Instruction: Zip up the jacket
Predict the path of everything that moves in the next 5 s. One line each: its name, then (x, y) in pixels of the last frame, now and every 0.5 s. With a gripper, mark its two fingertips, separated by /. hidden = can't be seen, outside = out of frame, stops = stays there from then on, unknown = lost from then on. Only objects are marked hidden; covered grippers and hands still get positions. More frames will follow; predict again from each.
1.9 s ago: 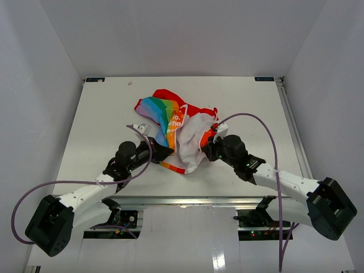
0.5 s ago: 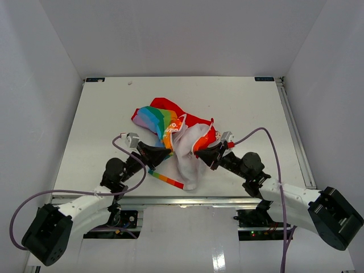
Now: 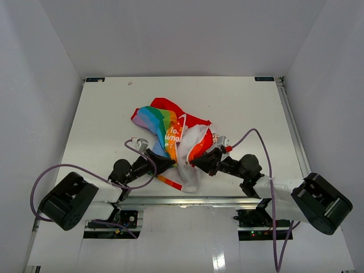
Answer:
rainbow, red and white jacket: (175, 141) (175, 143) (175, 145) (174, 146) (174, 147) (173, 149) (172, 151) stops

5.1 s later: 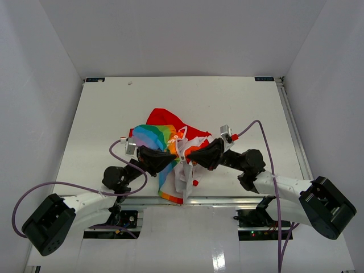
robot's left gripper: (176, 155)/(176, 155) (177, 155)/(177, 155) (178, 155)/(178, 155) (178, 154)/(178, 154) (178, 153)/(178, 153) (177, 150)/(177, 150) (175, 149)/(175, 149) (171, 146)/(171, 146) (174, 147)/(174, 147) stops

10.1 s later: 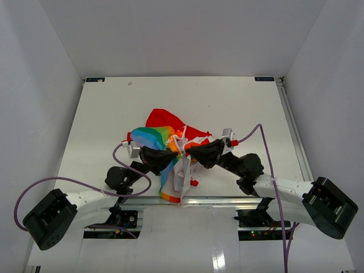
robot's left gripper: (178, 152)/(178, 152) (178, 151)/(178, 151) (178, 152)/(178, 152) (179, 151)/(179, 151) (182, 153)/(182, 153) (183, 156)/(183, 156) (186, 157)/(186, 157) (187, 155)/(187, 155) (189, 155)/(189, 155) (188, 158)/(188, 158) (186, 160)/(186, 160)
robot's right gripper: (186, 148)/(186, 148) (186, 148)/(186, 148) (187, 148)/(187, 148) (187, 147)/(187, 147) (189, 147)/(189, 147) (190, 147)/(190, 147) (190, 146)/(190, 146) (191, 145)/(191, 145) (191, 144)/(191, 144) (193, 147)/(195, 141) (193, 143)/(201, 130)

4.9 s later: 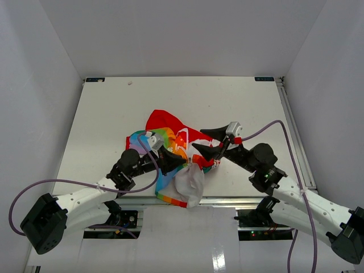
robot's right gripper: (192, 143)/(199, 131) (193, 155)/(203, 137) (184, 173)/(190, 156) (190, 176)/(194, 163) (190, 173)/(193, 160) (189, 168)/(192, 156) (189, 162)/(194, 153) (189, 161)/(193, 155) (188, 163)/(193, 156) (187, 168)/(190, 157) (184, 165)/(187, 156)

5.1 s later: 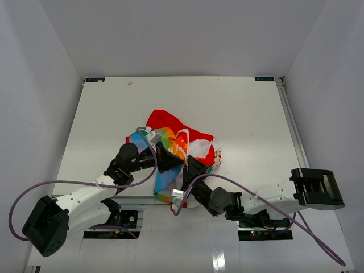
robot's right gripper: (183, 165)/(187, 156) (185, 159)/(188, 154) (187, 157)/(188, 157) (185, 142)/(192, 133) (189, 141)/(193, 135) (186, 155)/(188, 150) (187, 156)/(188, 153) (186, 158)/(187, 155) (185, 163)/(186, 160) stops

